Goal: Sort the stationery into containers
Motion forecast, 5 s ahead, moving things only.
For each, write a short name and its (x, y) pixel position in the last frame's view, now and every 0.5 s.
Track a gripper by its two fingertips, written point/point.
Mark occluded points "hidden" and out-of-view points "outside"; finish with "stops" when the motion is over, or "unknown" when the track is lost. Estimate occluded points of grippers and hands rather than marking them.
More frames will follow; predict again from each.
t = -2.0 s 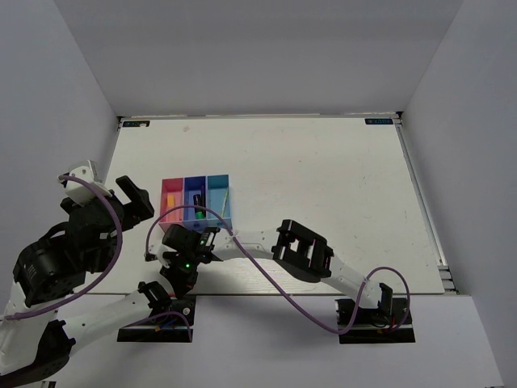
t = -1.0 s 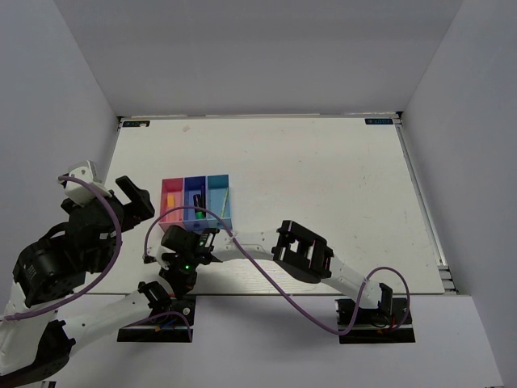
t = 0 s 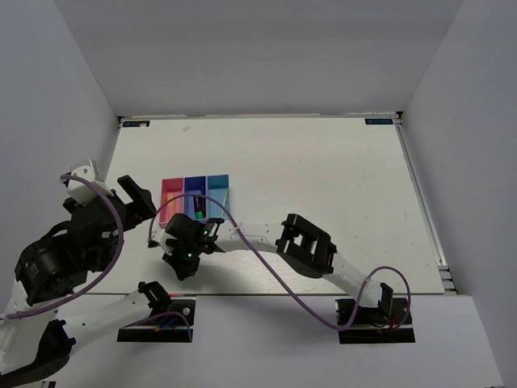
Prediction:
robot's right gripper: (180, 278)/(180, 278) (182, 272)/(182, 272) (192, 281)/(192, 281) (191, 286)/(191, 286) (186, 291)/(186, 291) (186, 293)/(186, 293) (182, 295)/(182, 295) (178, 294)/(178, 294) stops

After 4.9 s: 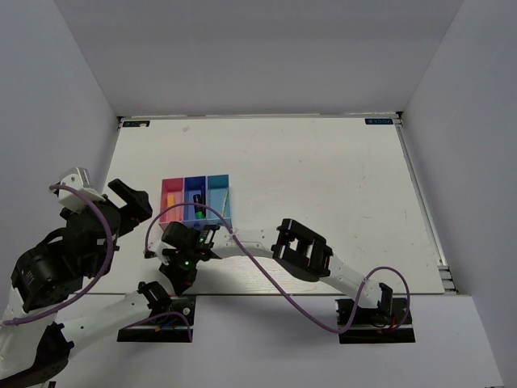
pink pen: (170, 295) (170, 295) (170, 295) (169, 295) (164, 292) (157, 287) (149, 278) stops
robot's left gripper: (115, 207)/(144, 192) (115, 207)/(144, 192) (115, 207)/(144, 192) (115, 207)/(144, 192) (116, 208)/(145, 193) (117, 208)/(146, 193) (118, 208)/(147, 193) (122, 205)/(151, 190) (119, 192)/(146, 178) (122, 188)/(149, 175) (133, 187)/(162, 174)
robot's right gripper: (177, 294)/(177, 294) (178, 295)/(178, 295) (178, 295)/(178, 295) (177, 294)/(177, 294) (177, 290)/(177, 290) (176, 280)/(176, 280) (166, 260)/(166, 260) (171, 250)/(171, 249) (182, 266)/(180, 256) (182, 279)/(174, 265) (175, 274)/(168, 260)

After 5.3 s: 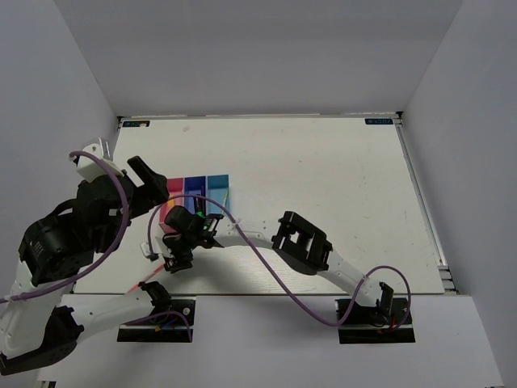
pink pen: (149, 277) (149, 277) (149, 277) (153, 272) (189, 263) (203, 266) (226, 274) (241, 269) (226, 226) (215, 194) (220, 193)
robot's left gripper: (134, 189)/(164, 177) (135, 189)/(165, 178) (136, 190)/(165, 178) (136, 197)/(165, 185) (137, 205)/(166, 194) (139, 210)/(168, 201) (141, 213)/(170, 206) (146, 215)/(174, 208) stops
robot's right gripper: (171, 272)/(165, 258) (165, 269)/(161, 258) (165, 267)/(163, 262) (172, 263)/(171, 262) (209, 257)/(209, 257) (221, 259)/(221, 258) (245, 269)/(245, 269) (263, 266)/(263, 266) (241, 217)/(241, 217) (231, 207)/(231, 207) (233, 207)/(233, 207)

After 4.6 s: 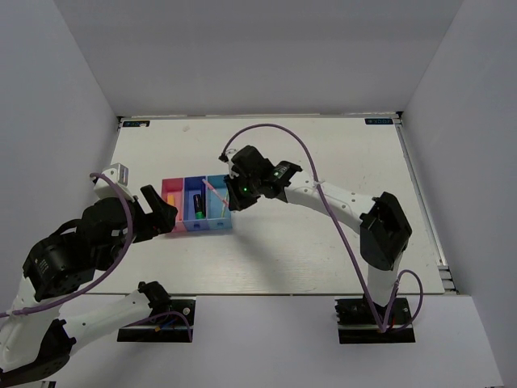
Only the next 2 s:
pink pen: (217, 193) (220, 193) (221, 201) (220, 206) (220, 208)
robot's left gripper: (147, 215)/(175, 208) (148, 216)/(176, 209) (150, 218)/(178, 211) (150, 220)/(178, 213) (170, 238)/(198, 242)
robot's right gripper: (231, 207)/(231, 207) (232, 208)/(232, 208) (231, 214)/(232, 213) (226, 211)/(234, 209) (270, 189)/(292, 176)

